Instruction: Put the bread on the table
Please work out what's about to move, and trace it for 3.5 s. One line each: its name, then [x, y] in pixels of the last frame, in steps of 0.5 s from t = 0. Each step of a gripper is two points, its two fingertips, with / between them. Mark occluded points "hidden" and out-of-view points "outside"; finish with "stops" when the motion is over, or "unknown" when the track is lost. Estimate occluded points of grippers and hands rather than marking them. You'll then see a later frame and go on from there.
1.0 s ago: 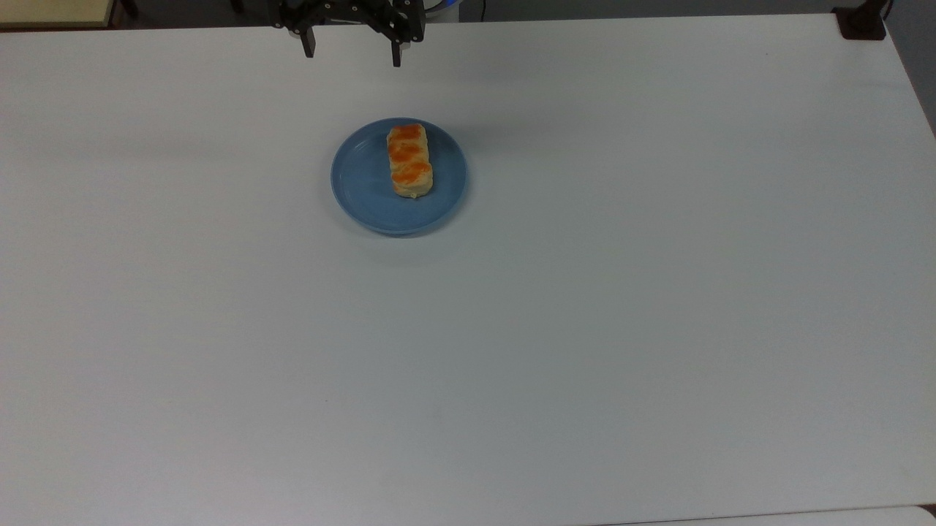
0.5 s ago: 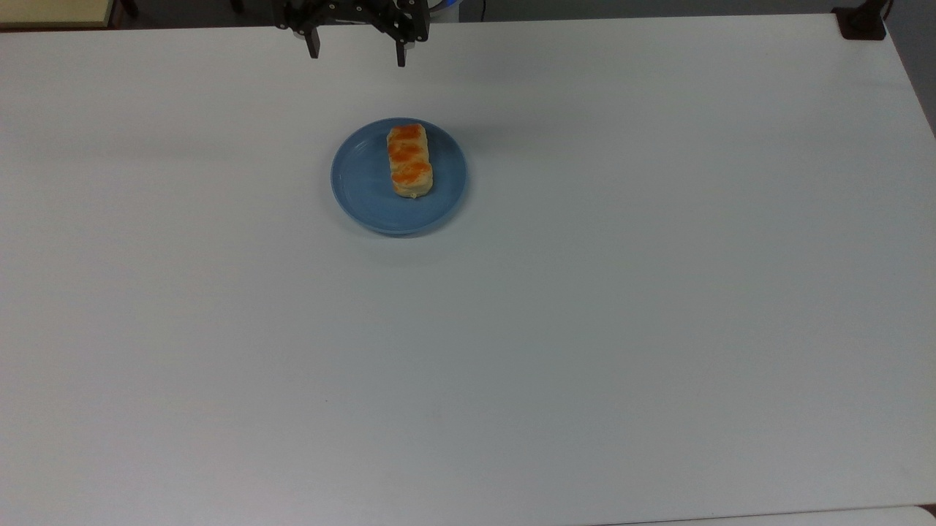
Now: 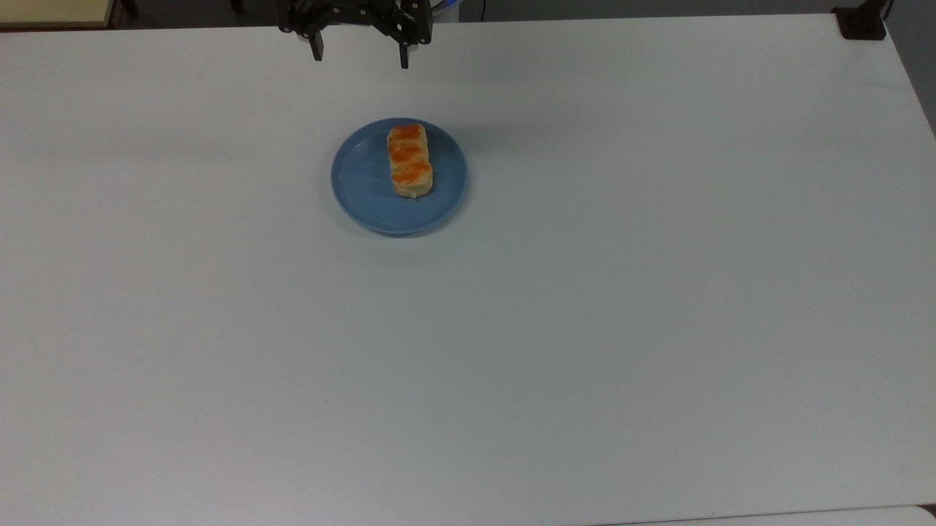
golden-brown bread: [409, 161] [409, 161] [409, 161] [407, 162] [430, 162] [502, 188] [557, 237] [560, 253]
robot gripper: [319, 60]/[405, 67] [352, 112]/[427, 115] [367, 150]/[431, 151] [379, 157]/[426, 157] [411, 159]/[445, 158] [481, 186]/[518, 182] [532, 239]/[581, 234] [528, 254]/[595, 250]

